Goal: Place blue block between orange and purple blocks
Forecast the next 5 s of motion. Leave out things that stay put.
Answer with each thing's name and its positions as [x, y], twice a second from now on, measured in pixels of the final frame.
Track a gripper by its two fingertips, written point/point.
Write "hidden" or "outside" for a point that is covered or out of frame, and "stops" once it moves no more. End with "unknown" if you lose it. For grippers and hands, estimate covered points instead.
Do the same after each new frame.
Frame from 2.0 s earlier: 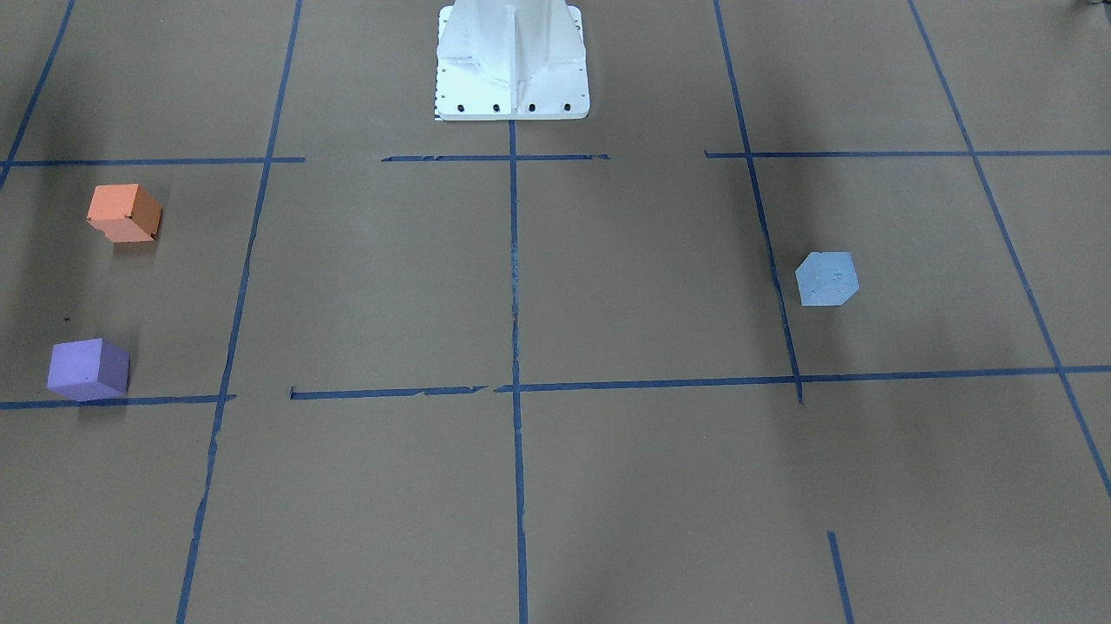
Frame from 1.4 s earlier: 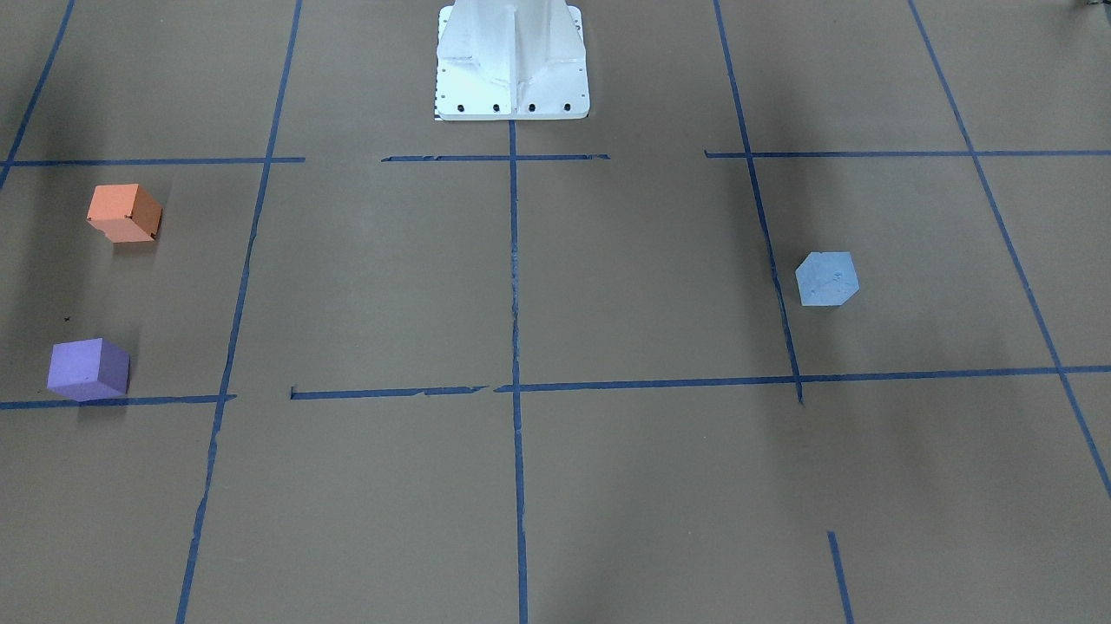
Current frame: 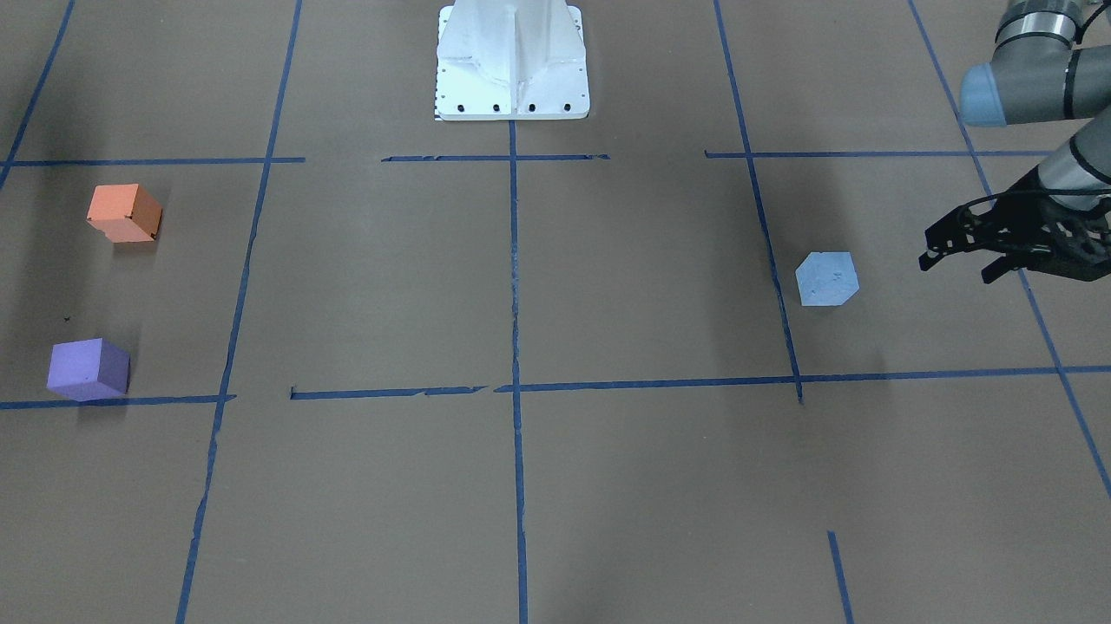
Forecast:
light blue block: [826, 279] [826, 279] [819, 281] [805, 284] [792, 287] [674, 282] [555, 276] [543, 277] [530, 278] stops
robot's left gripper: [984, 278]/[925, 267] [897, 280]/[843, 277] [853, 279]/[801, 279] [847, 279]/[799, 279] [819, 283]/[787, 282] [695, 287]/[659, 288] [555, 273]/[518, 275] [541, 280]/[499, 282] [576, 274]/[511, 276] [725, 249]/[651, 249] [954, 251]/[874, 240]

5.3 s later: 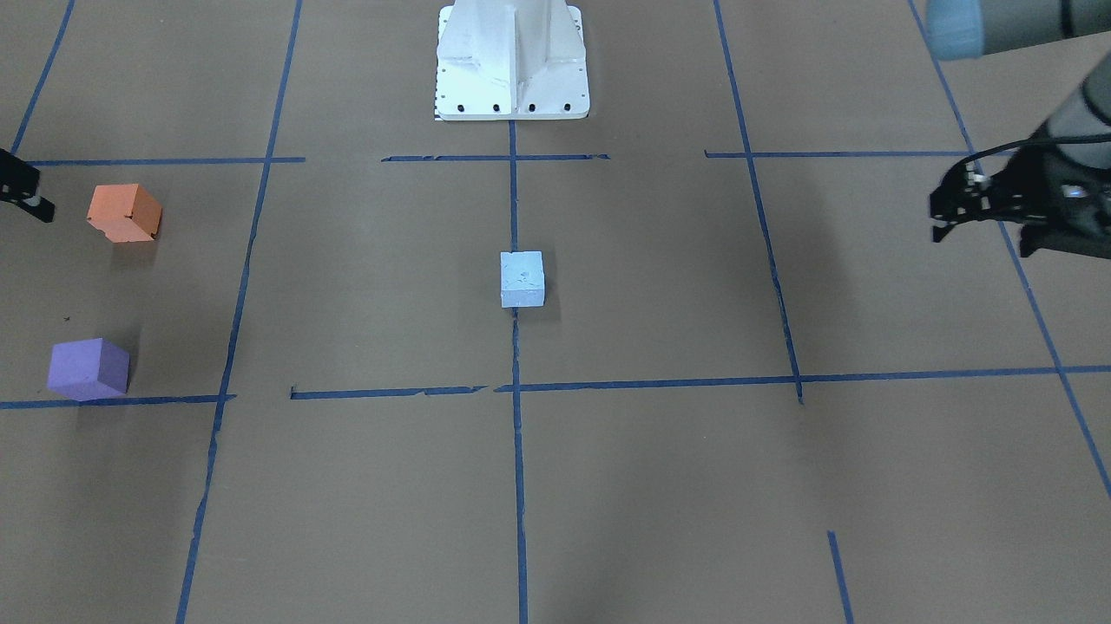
light blue block: [523, 279] [523, 279] [523, 279] [522, 279] [522, 280] [509, 281] [430, 280] [339, 279] [174, 280] [122, 286] [115, 292]
robot's left gripper: [1094, 237]/[1013, 225] outside outside stops
robot's right gripper: [100, 230]/[25, 240] [343, 234]/[272, 239] [502, 250]/[435, 252] [552, 270]/[488, 271] [551, 280]/[490, 281] [545, 290]/[505, 291] [531, 286]/[491, 287] [348, 283]/[304, 287] [169, 282]/[124, 288] [131, 288]/[89, 293] [132, 295]/[81, 300]

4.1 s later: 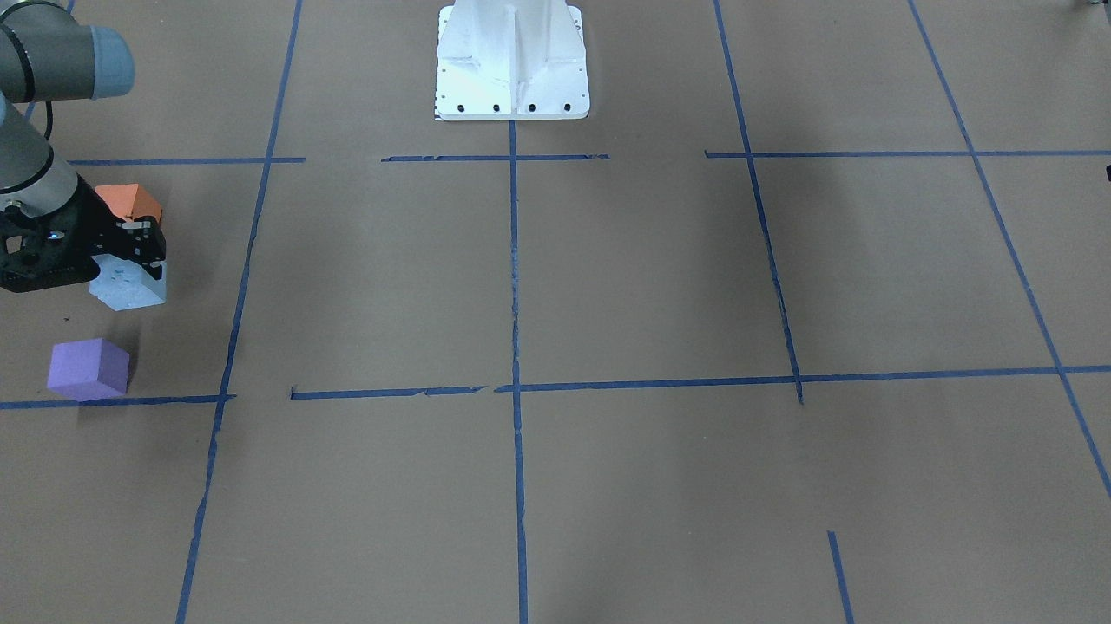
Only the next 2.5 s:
light blue block: [127, 281] [120, 288] [113, 294] stops
robot's right gripper: [148, 278]/[103, 284] [128, 294]/[87, 298] [136, 291]/[72, 297] [59, 265]/outside outside outside

